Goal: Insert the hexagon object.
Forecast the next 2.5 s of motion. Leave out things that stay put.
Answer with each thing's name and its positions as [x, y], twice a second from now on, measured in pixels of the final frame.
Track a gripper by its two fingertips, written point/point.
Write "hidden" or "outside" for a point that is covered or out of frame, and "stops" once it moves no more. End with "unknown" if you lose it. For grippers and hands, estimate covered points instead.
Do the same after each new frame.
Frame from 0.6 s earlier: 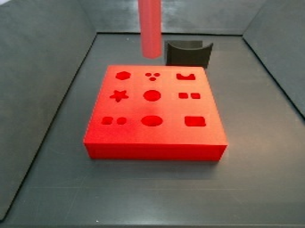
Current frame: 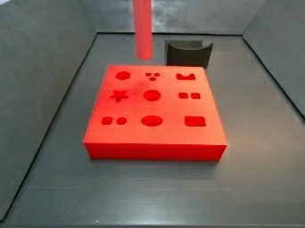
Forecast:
red hexagonal peg: [142, 17] [132, 28] [121, 36] [118, 40] [121, 45] [127, 58]
gripper: outside [139, 2]/[118, 3] [127, 13]/[106, 13] [125, 18]/[105, 18] [129, 25]/[109, 25] [135, 42]/[117, 42]

